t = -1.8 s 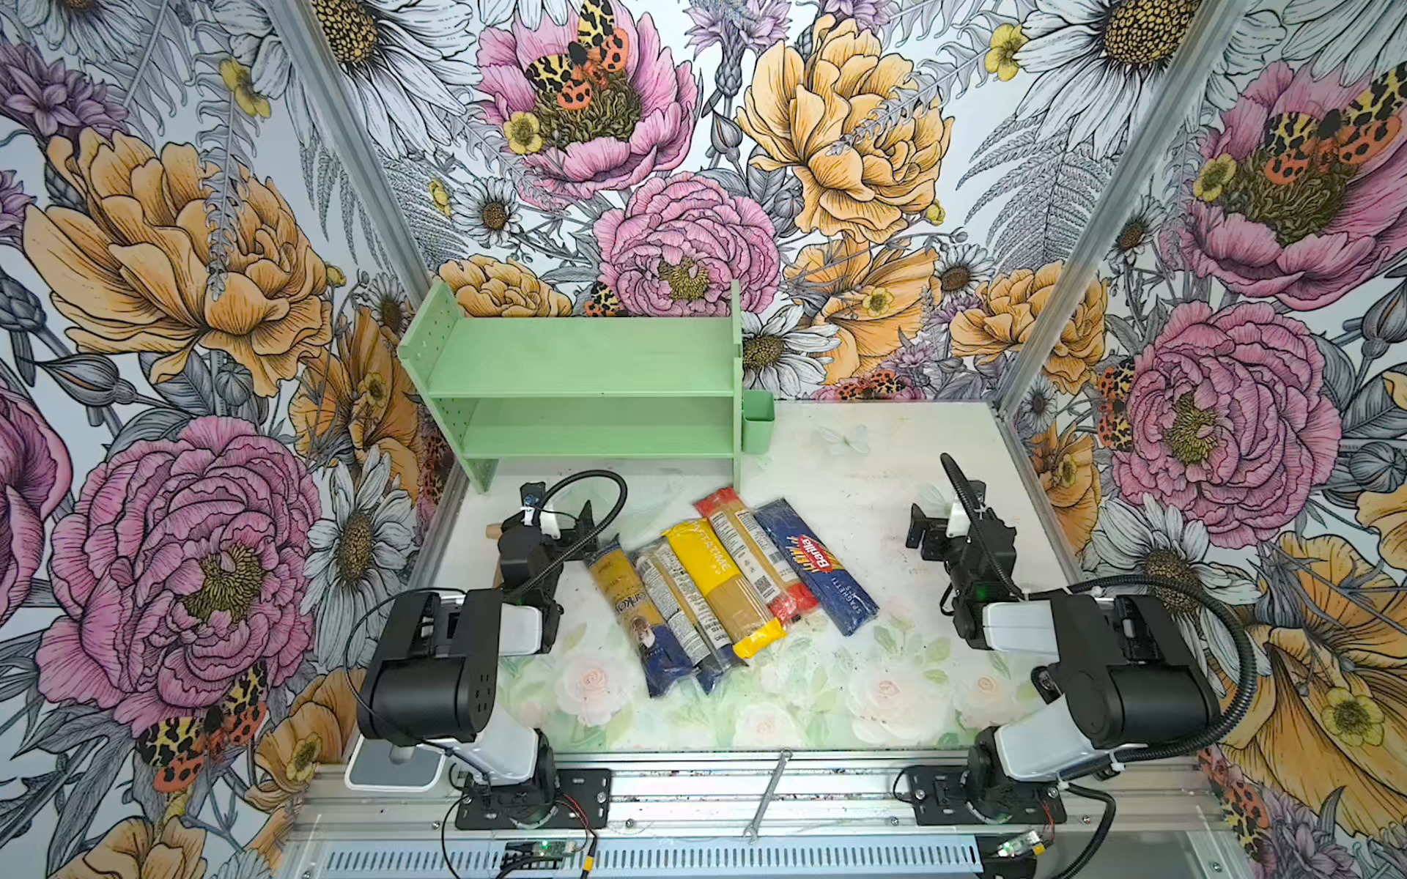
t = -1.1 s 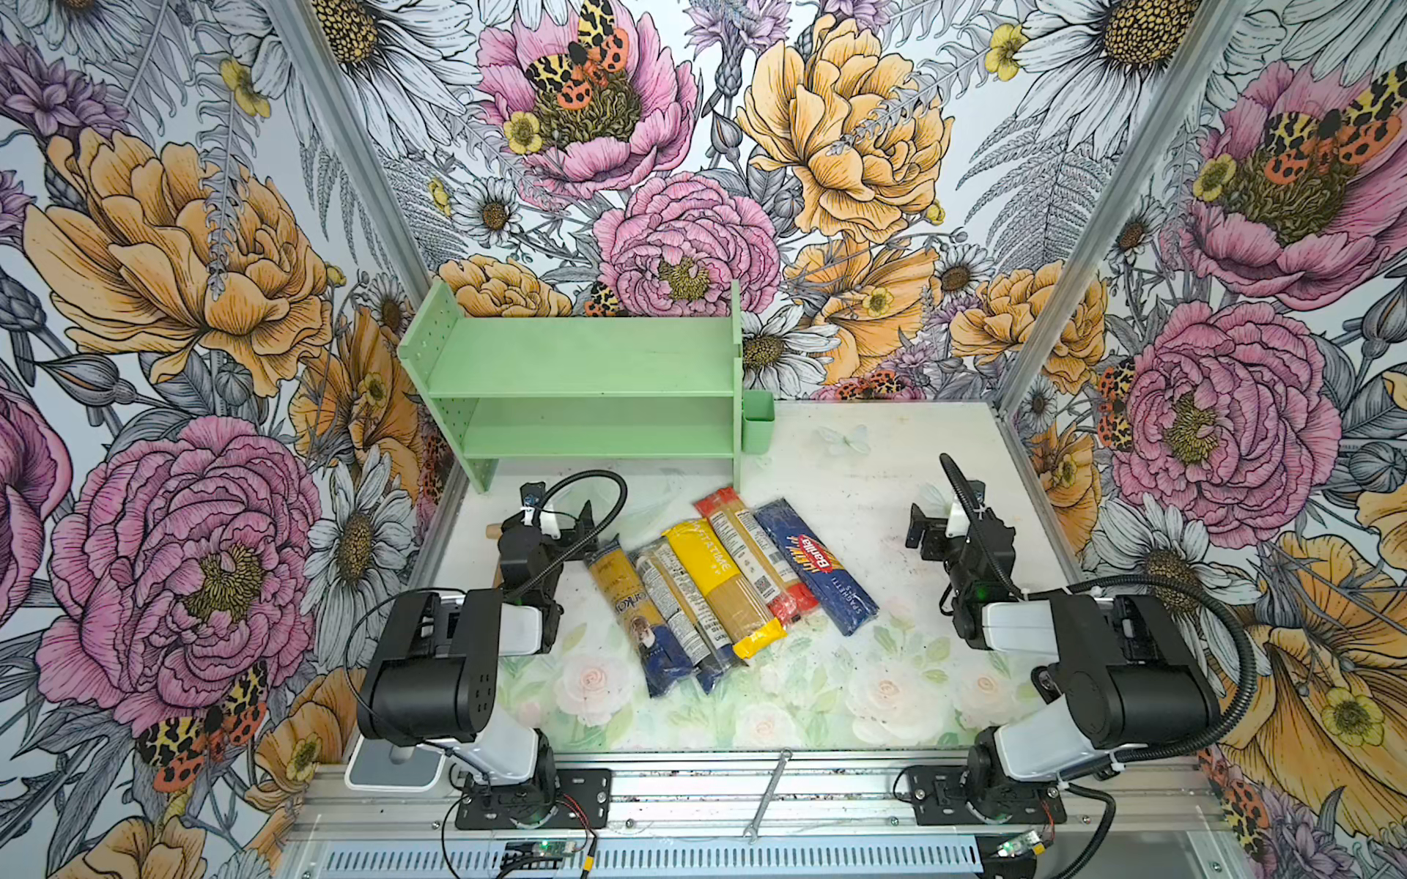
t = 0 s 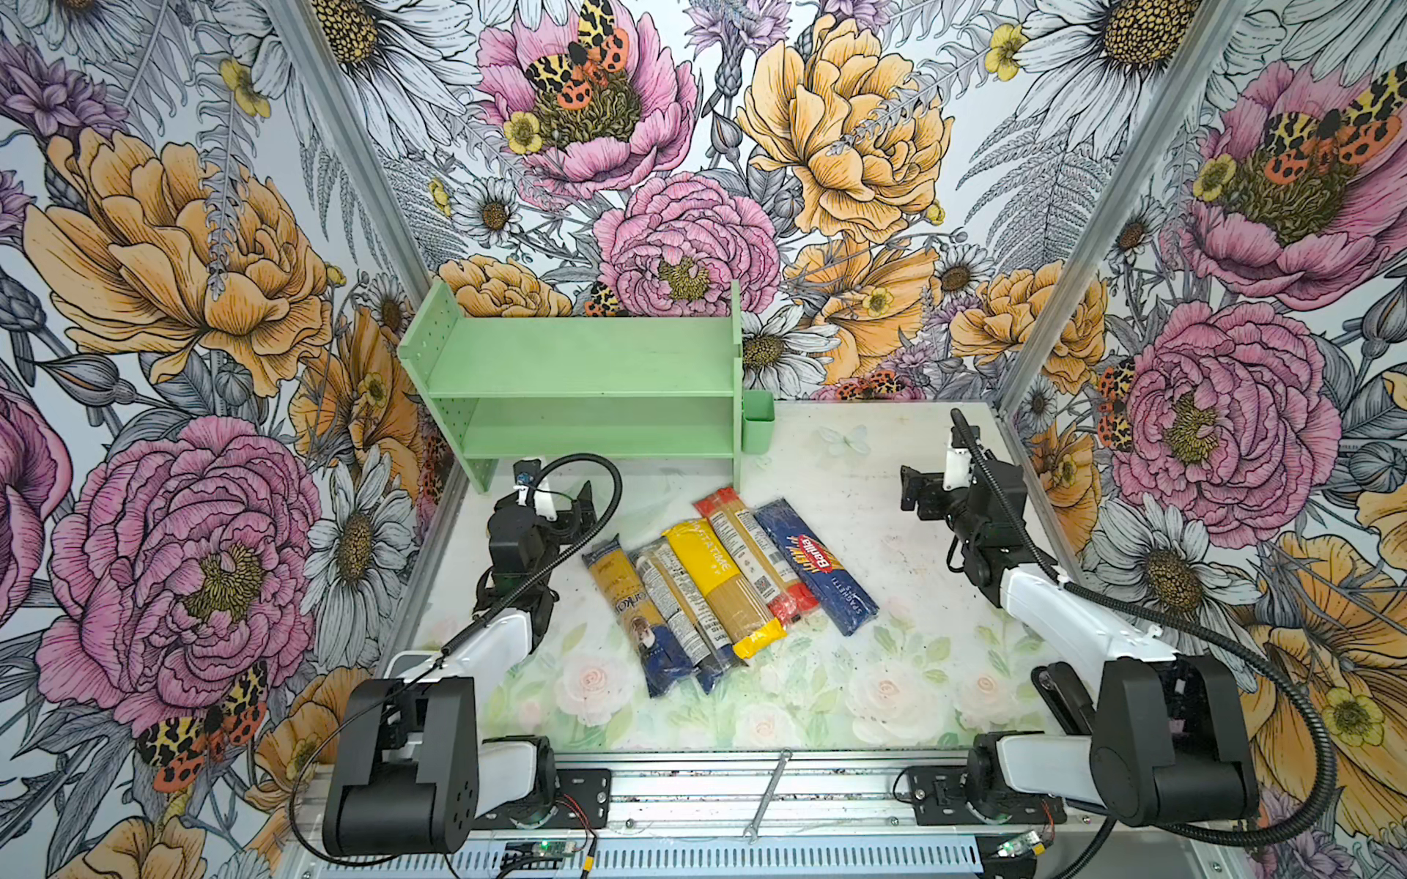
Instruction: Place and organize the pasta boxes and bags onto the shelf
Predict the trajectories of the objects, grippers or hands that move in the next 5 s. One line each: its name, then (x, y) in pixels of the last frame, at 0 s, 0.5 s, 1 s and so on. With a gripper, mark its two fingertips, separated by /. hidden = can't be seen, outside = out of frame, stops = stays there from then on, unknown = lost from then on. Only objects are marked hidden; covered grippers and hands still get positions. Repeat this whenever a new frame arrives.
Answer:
yellow and navy spaghetti bag: (640, 617) (640, 617) (640, 617) (640, 617) (640, 617) (640, 617) (638, 616) (636, 611) (625, 585) (615, 569) (611, 568)
robot's left gripper: (532, 487)/(589, 485) (563, 507)/(616, 496) (597, 561)/(648, 540) (593, 598)/(641, 567) (592, 611)/(638, 577) (587, 611)/(630, 574) (584, 613)/(627, 575) (581, 612)/(623, 574) (580, 614)/(621, 575) (575, 611)/(615, 572) (585, 622)/(629, 585)
robot's right gripper: (902, 469)/(956, 467) (830, 509)/(880, 491) (786, 531)/(831, 503) (742, 561)/(782, 523) (718, 652)/(740, 593) (690, 670)/(702, 609) (679, 675)/(688, 612) (671, 682)/(678, 621) (651, 650)/(663, 593) (630, 617)/(646, 561) (661, 592)/(683, 534)

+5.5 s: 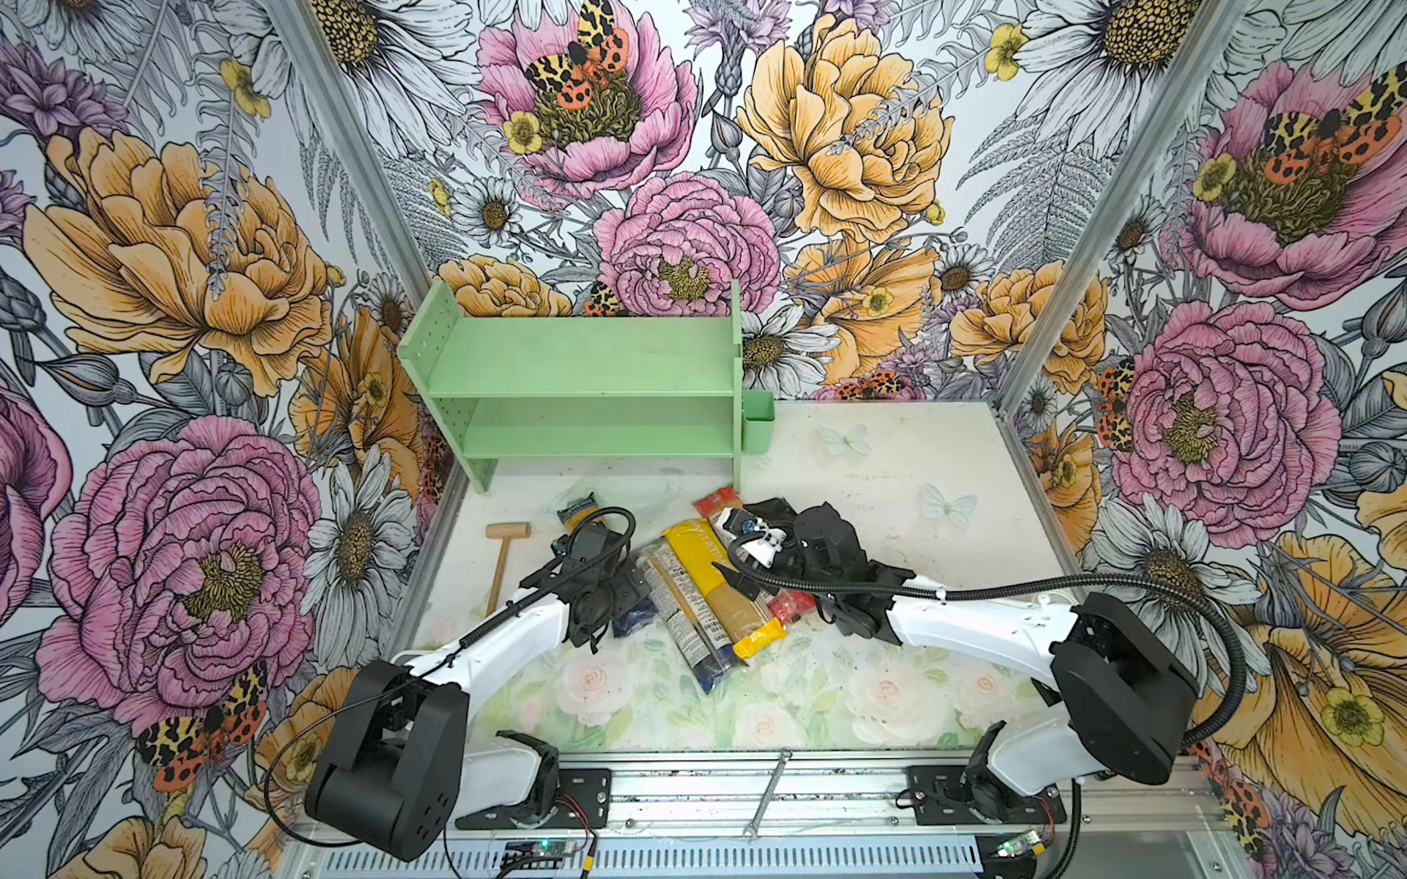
yellow and navy spaghetti bag: (607, 567) (607, 567) (605, 567) (605, 567) (605, 567) (605, 567) (603, 567) (602, 570) (604, 574) (605, 536) (606, 470)
robot's left gripper: (592, 620)/(638, 585) (599, 617)/(647, 586) (599, 616)/(634, 596) (587, 628)/(633, 602) (586, 625)/(630, 603) (594, 619)/(627, 603) (601, 613)/(622, 603) (605, 612)/(624, 603) (609, 622)/(627, 614) (619, 592)/(636, 583) (619, 563)/(636, 556)
robot's right gripper: (714, 564)/(743, 510) (737, 557)/(771, 507) (742, 557)/(777, 509) (743, 557)/(779, 510) (746, 553)/(784, 508) (748, 543)/(788, 500) (753, 539)/(794, 496) (759, 539)/(801, 498) (766, 536)/(808, 496) stops

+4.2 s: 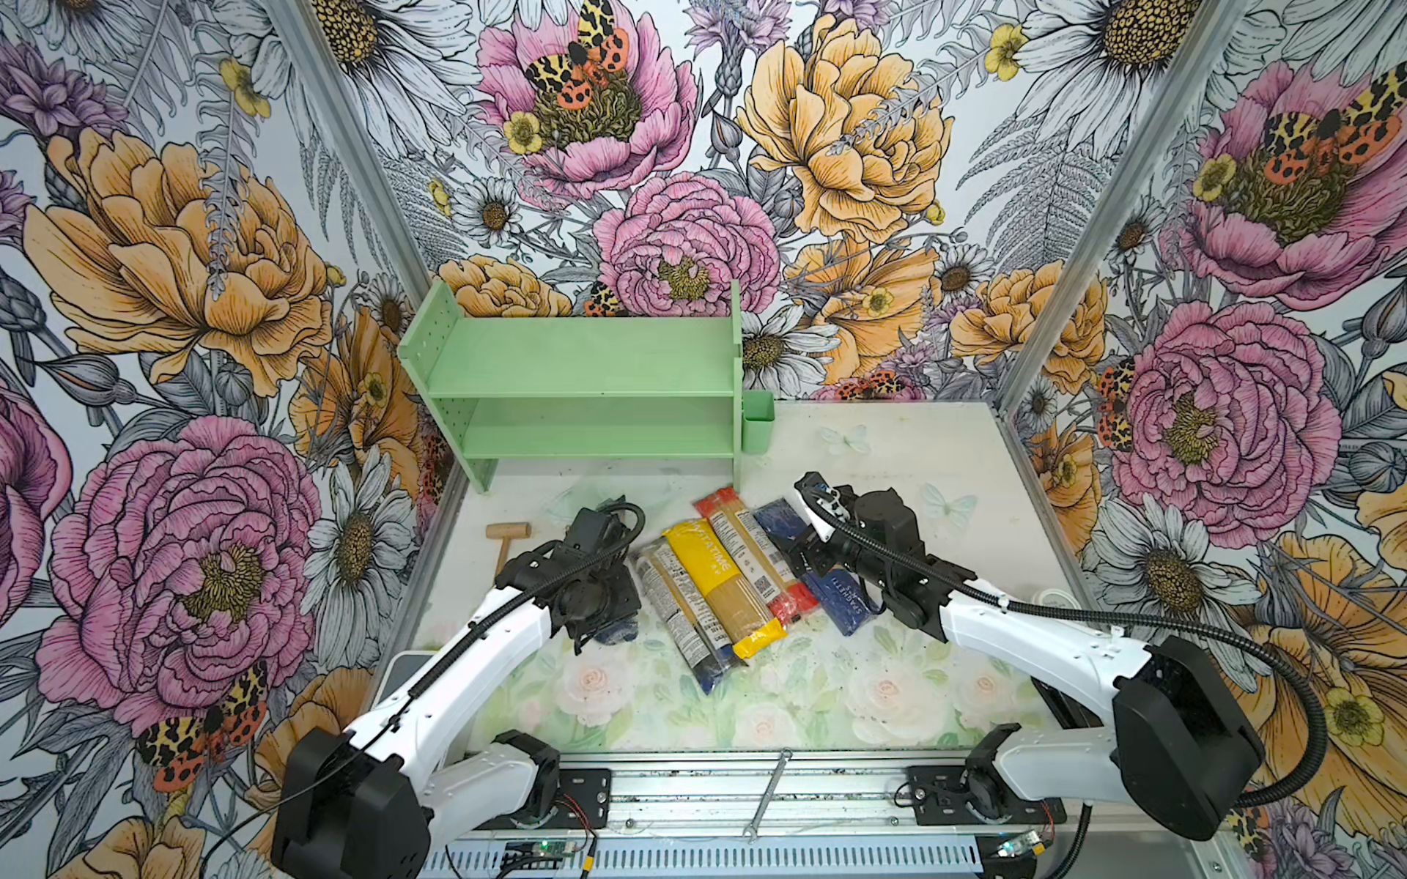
yellow and navy spaghetti bag: (605, 576) (605, 510) (606, 444) (599, 374) (558, 304) (518, 300) (505, 307) (490, 326) (483, 339) (482, 346) (484, 352)
robot's left gripper: (613, 612)/(631, 604) (620, 590)/(638, 581) (615, 541)/(633, 534) (594, 451)/(615, 448) (545, 386)/(569, 386) (490, 373)/(515, 375) (473, 355)/(497, 358) (461, 366)/(484, 368) (467, 372)/(489, 374) stops
robot's right gripper: (770, 533)/(812, 494) (771, 532)/(814, 493) (772, 530)/(815, 492) (772, 531)/(815, 492) (774, 526)/(818, 488) (774, 526)/(818, 487) (774, 525)/(819, 487) (772, 526)/(816, 491) (759, 512)/(801, 478) (752, 501)/(795, 469) (749, 494)/(793, 463)

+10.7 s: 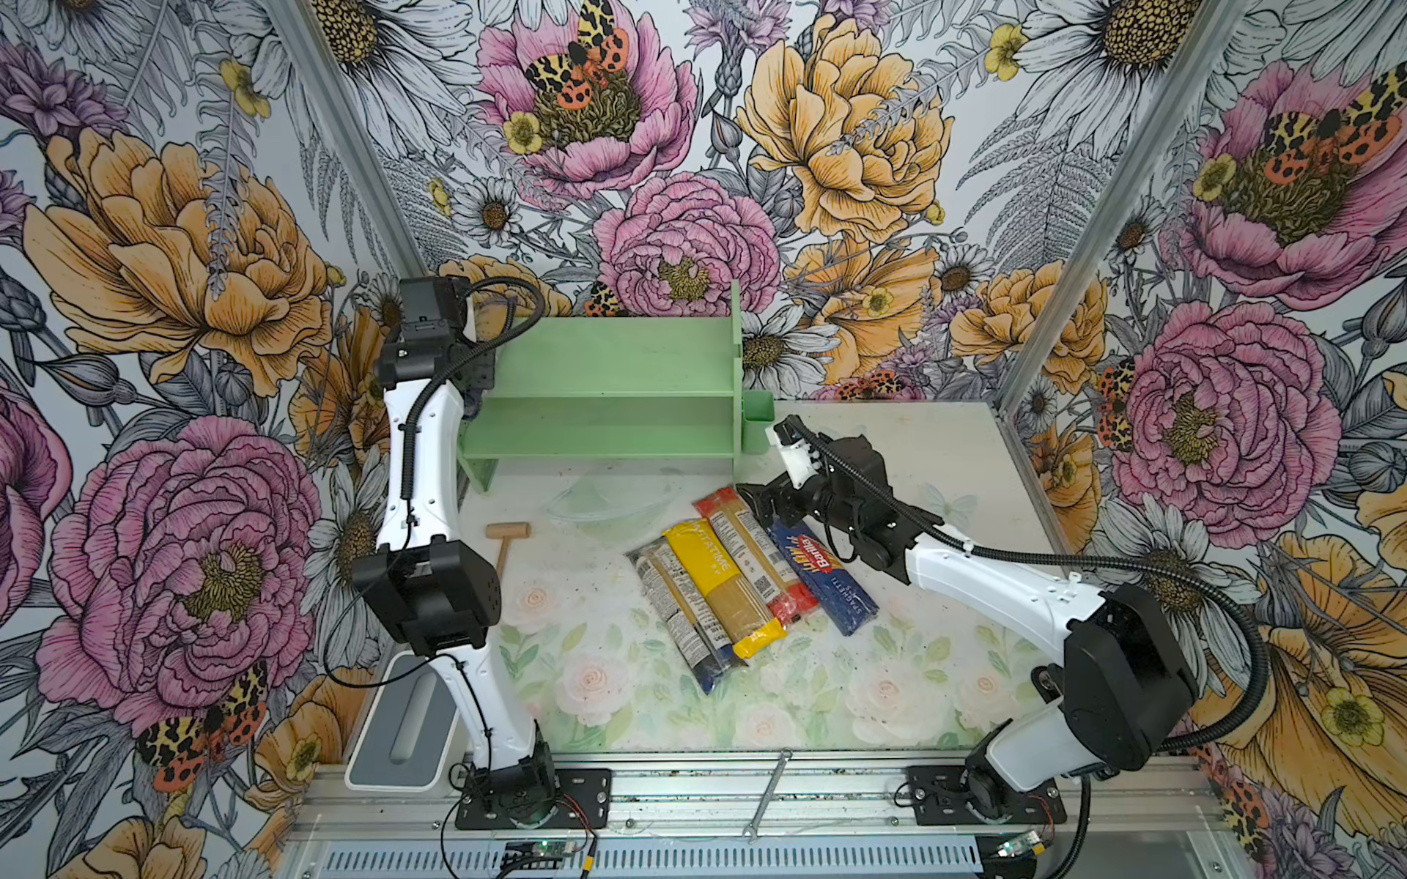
robot's left gripper: (445, 360)/(479, 363) (442, 360)/(482, 363) (439, 360)/(484, 363) (437, 359)/(487, 364) (441, 358)/(494, 361) (435, 341)/(496, 341) (449, 333)/(522, 334) (499, 371)/(568, 372) (562, 448)/(624, 447) (567, 487)/(628, 482) (572, 501)/(632, 495)
robot's right gripper: (738, 487)/(782, 456) (738, 487)/(782, 456) (738, 487)/(782, 456) (739, 487)/(784, 456) (746, 492)/(791, 461) (749, 494)/(794, 463) (761, 500)/(807, 468) (768, 509)/(814, 475) (766, 539)/(809, 503) (757, 572)/(796, 527) (752, 617)/(783, 562)

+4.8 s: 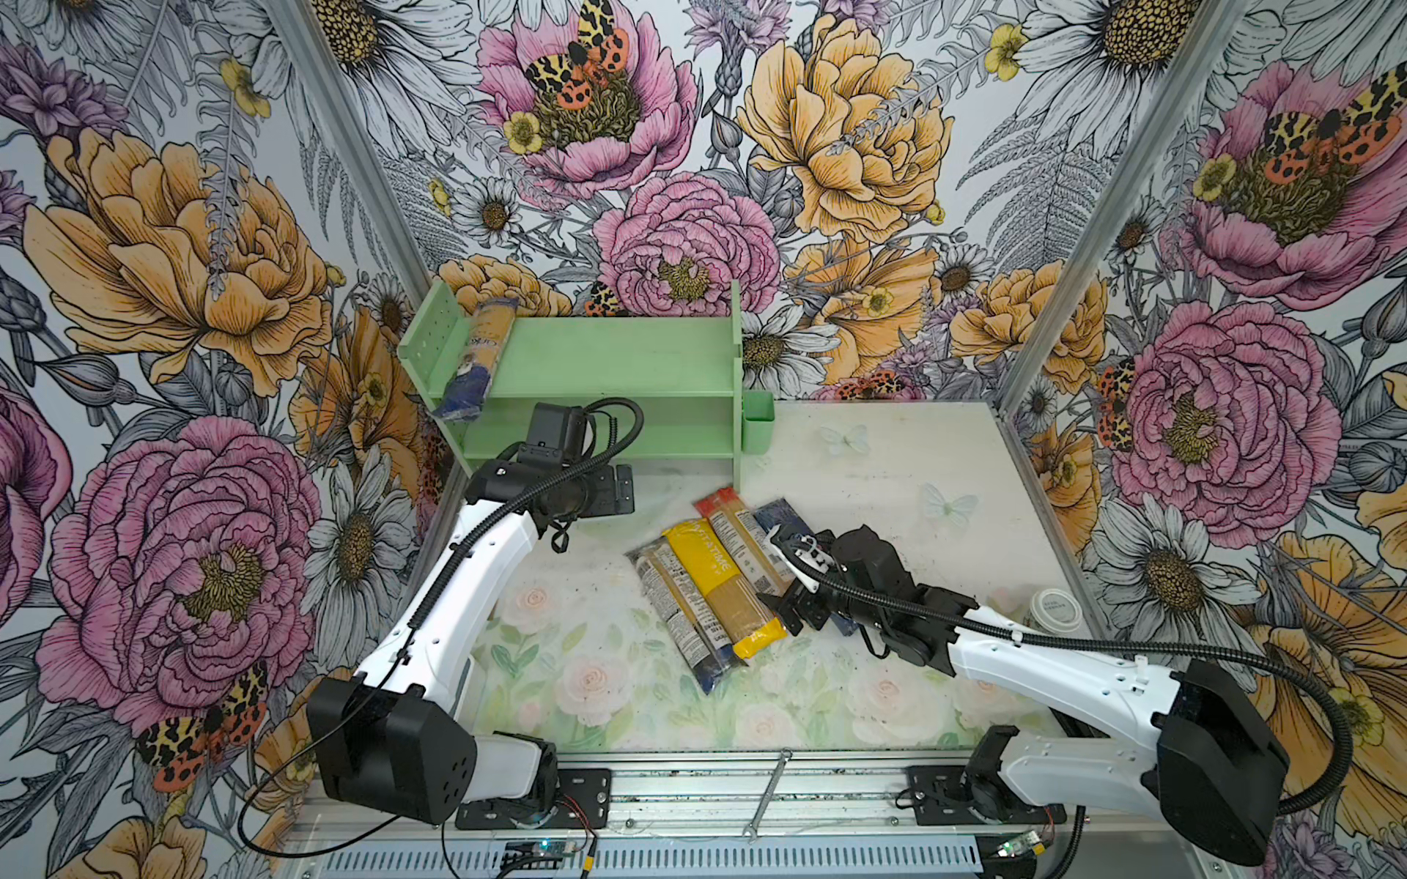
clear spaghetti bag with white label: (684, 613) (684, 613) (684, 613) (684, 613) (683, 613) (682, 613) (671, 604) (655, 582) (648, 573) stops
robot's left gripper: (569, 497)/(629, 491) (576, 511)/(635, 505) (576, 518)/(634, 508) (577, 526)/(634, 514) (581, 531)/(637, 519) (583, 534)/(638, 522) (579, 543)/(633, 528) stops
robot's right gripper: (758, 596)/(794, 547) (744, 629)/(773, 571) (740, 646)/(766, 585) (732, 663)/(753, 601) (730, 673)/(746, 612) (729, 671)/(743, 613) (707, 663)/(723, 605) (685, 643)/(704, 587) (663, 627)/(682, 572) (653, 626)/(671, 570) (675, 624)/(693, 560)

